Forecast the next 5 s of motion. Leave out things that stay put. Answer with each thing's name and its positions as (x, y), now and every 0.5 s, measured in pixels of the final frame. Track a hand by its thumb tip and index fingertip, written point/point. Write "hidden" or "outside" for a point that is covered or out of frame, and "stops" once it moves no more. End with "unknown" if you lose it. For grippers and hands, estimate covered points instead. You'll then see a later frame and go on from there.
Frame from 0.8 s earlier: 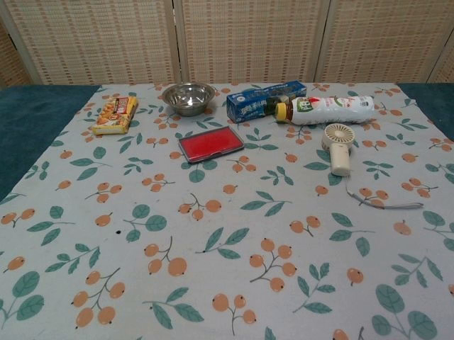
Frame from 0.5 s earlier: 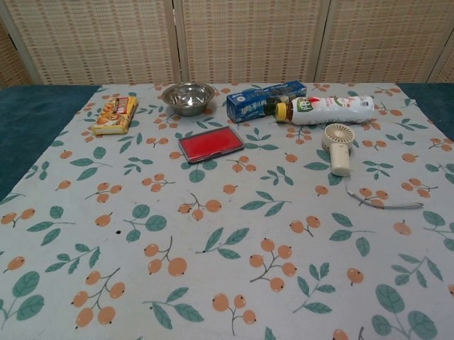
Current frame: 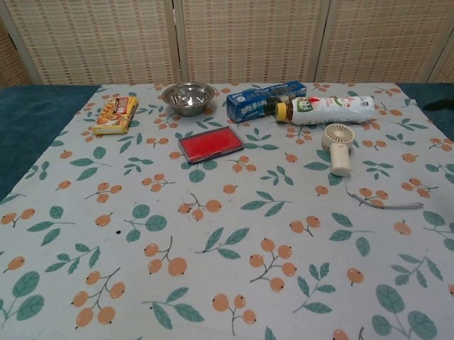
five-fingered robot hand: (453, 130)/(423, 108) (399, 138)/(363, 118) (391, 158)/(362, 143) (379, 162)/(351, 147) (369, 159)/(343, 144) (367, 157)/(342, 143) (368, 158)/(343, 143) (366, 159)/(341, 144) (365, 159)/(340, 143) (366, 161)/(341, 144) (371, 161)/(346, 143)

